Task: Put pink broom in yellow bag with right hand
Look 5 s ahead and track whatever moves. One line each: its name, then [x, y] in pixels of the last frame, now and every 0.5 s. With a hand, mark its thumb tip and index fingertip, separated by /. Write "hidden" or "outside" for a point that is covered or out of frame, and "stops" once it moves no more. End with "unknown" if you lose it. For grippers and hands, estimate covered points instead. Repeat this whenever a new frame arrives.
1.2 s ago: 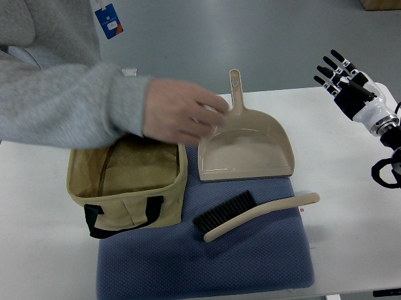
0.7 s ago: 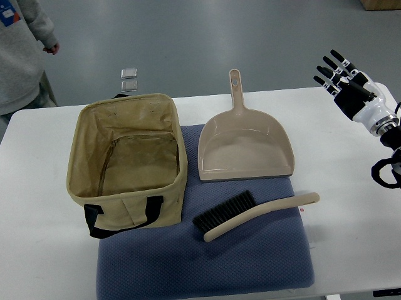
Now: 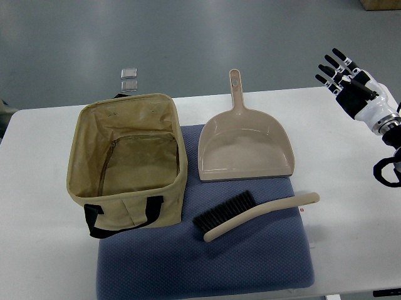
black and white robot hand: [344, 77]/[333, 49] [347, 75]/[336, 46] [346, 73]/[336, 44] [346, 72]/[335, 43] [308, 93]/[306, 53] [291, 180]/[258, 137] [291, 207]/[255, 169] [292, 215]/[258, 178] [287, 213]/[260, 186] [280, 208]/[264, 198] [279, 202]/[266, 193]

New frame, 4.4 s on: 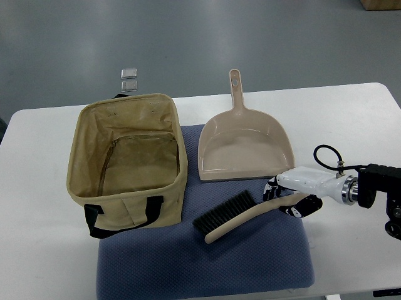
pale pink hand broom with black bristles: [251, 214] [250, 211] [249, 208] [240, 158] [229, 97] [205, 83] [160, 141] [136, 141] stops
black and white robot hand: [280, 209]/[264, 199] [279, 203]/[265, 194] [278, 197]/[267, 189] [271, 144]/[260, 135] [262, 79]/[252, 70] [235, 56]/[218, 42] [179, 97]/[148, 71] [195, 99]/[155, 52] [256, 69]/[251, 25] [287, 65]/[296, 34] [294, 77]/[305, 59]

